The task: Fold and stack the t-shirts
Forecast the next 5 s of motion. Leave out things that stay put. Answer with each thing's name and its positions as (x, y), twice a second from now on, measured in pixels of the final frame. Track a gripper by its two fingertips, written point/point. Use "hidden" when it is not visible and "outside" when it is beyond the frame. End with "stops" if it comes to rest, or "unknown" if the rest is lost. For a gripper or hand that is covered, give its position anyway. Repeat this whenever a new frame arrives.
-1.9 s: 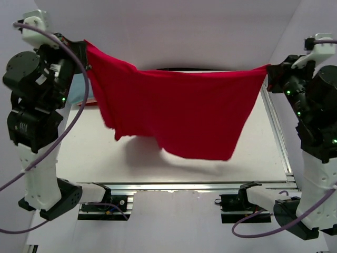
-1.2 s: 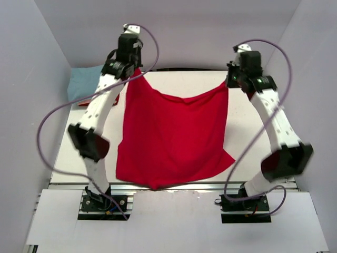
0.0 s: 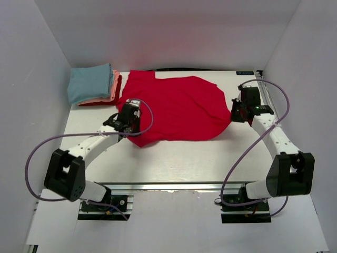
red t-shirt: (172, 108) (172, 112) (173, 115) (172, 123) (171, 125) stops
robot's left gripper: (137, 132)/(137, 132) (137, 141)/(137, 141) (129, 141)/(129, 141) (127, 156)/(127, 156) (128, 160)/(128, 160) (117, 170)/(126, 167) (115, 153)/(116, 152) (113, 159)/(120, 154) (116, 156)/(121, 152) (119, 153)/(119, 153) (115, 147)/(115, 147)
robot's right gripper: (232, 118)/(232, 118) (233, 138)/(233, 138) (238, 146)/(238, 146) (239, 159)/(239, 159) (236, 164)/(237, 165) (234, 160)/(246, 165) (233, 131)/(241, 134) (213, 135)/(218, 136) (211, 136)/(216, 136) (210, 145)/(211, 145) (212, 150)/(212, 150)

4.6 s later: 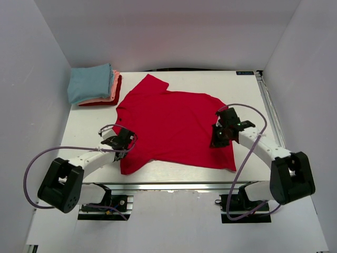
robot's left gripper: (119, 153)/(119, 153) (115, 147)/(115, 147) (110, 150)/(115, 147) (111, 152)/(118, 148) (119, 153)/(124, 150) (121, 143)/(125, 140) (117, 131)/(128, 125) (116, 151)/(125, 144) (124, 166)/(132, 159) (128, 172)/(134, 165) (130, 171)/(130, 171)
robot's right gripper: (210, 147)/(210, 147) (212, 150)/(212, 150) (220, 145)/(220, 145) (227, 141)/(227, 141) (224, 135)/(226, 135) (183, 138)/(184, 138) (161, 151)/(163, 150) (154, 152)/(156, 151) (153, 149)/(155, 147) stops

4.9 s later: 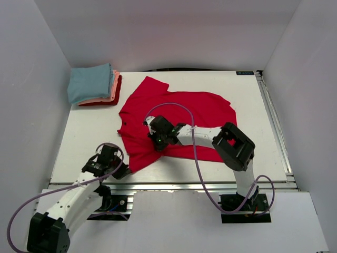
robot's left gripper: (131, 171)/(131, 171) (128, 169)/(128, 169) (128, 175)/(128, 175) (129, 177)/(129, 177) (130, 178)/(130, 178) (130, 178)/(130, 178) (130, 180)/(130, 180) (130, 176)/(134, 173) (125, 133)/(132, 129) (134, 119)/(140, 117) (137, 123)/(142, 121)
robot's right gripper: (155, 148)/(155, 148) (156, 148)/(157, 147) (156, 152)/(157, 151) (152, 161)/(154, 159) (151, 161)/(155, 156) (154, 160)/(154, 160) (157, 168)/(157, 168) (163, 175)/(164, 175) (162, 144)/(169, 138) (210, 95)/(215, 96) (228, 97)/(233, 98)

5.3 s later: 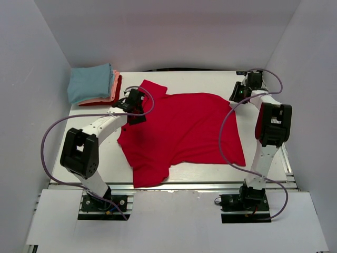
red t-shirt: (174, 131) (174, 131) (175, 131) (178, 129) (180, 127) (180, 126) (179, 125) (176, 122) stops
robot's left gripper: (137, 122)/(142, 121) (136, 124)/(142, 123) (136, 124)/(141, 123) (136, 116)/(141, 115) (142, 85)/(146, 84) (146, 93)/(150, 92) (141, 89)/(144, 88) (141, 86)/(145, 84) (127, 86)/(135, 83) (127, 152)/(138, 147) (137, 172)/(146, 168)
robot's right gripper: (230, 100)/(234, 101) (228, 101)/(228, 101) (237, 96)/(237, 96) (235, 87)/(236, 87) (237, 78)/(247, 80) (221, 101)/(232, 101) (223, 116)/(235, 117) (222, 124)/(233, 125) (225, 118)/(239, 120) (234, 143)/(249, 148) (239, 144)/(253, 151)

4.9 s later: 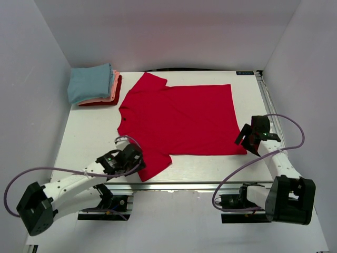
red t-shirt: (176, 122) (176, 122) (176, 122) (176, 122) (176, 122) (176, 122) (176, 122) (178, 123) (178, 122) (179, 118) (179, 112)
robot's left gripper: (135, 169)/(145, 165) (140, 176)/(149, 173) (136, 177)/(148, 173) (137, 179)/(147, 176) (146, 174)/(146, 174) (144, 174)/(144, 174) (143, 175)/(143, 175) (143, 175)/(143, 175) (142, 161)/(142, 161) (130, 145)/(130, 145) (132, 128)/(132, 128)
robot's right gripper: (239, 144)/(252, 152) (242, 143)/(255, 151) (242, 142)/(255, 150) (242, 142)/(254, 150) (241, 142)/(254, 151) (243, 147)/(255, 154) (242, 152)/(253, 159) (247, 152)/(247, 152) (243, 149)/(243, 149) (244, 143)/(244, 143) (244, 135)/(244, 135)

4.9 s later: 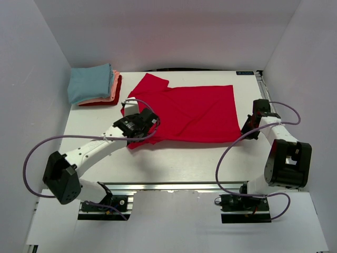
robot's left gripper: (131, 129)/(131, 129) (132, 121)/(132, 121) (132, 116)/(132, 116) (130, 115)/(130, 115) (131, 111)/(131, 111) (133, 107)/(133, 107) (130, 78)/(135, 78) (121, 118)/(124, 118) (124, 121)/(127, 120) (125, 126)/(131, 124) (130, 126)/(130, 126)
robot's right gripper: (244, 138)/(244, 138) (244, 130)/(244, 130) (242, 125)/(242, 125) (239, 123)/(239, 123) (237, 119)/(237, 119) (235, 118)/(240, 121) (233, 110)/(246, 116) (221, 108)/(234, 111) (177, 111)/(181, 111) (158, 120)/(164, 120) (155, 121)/(162, 121)

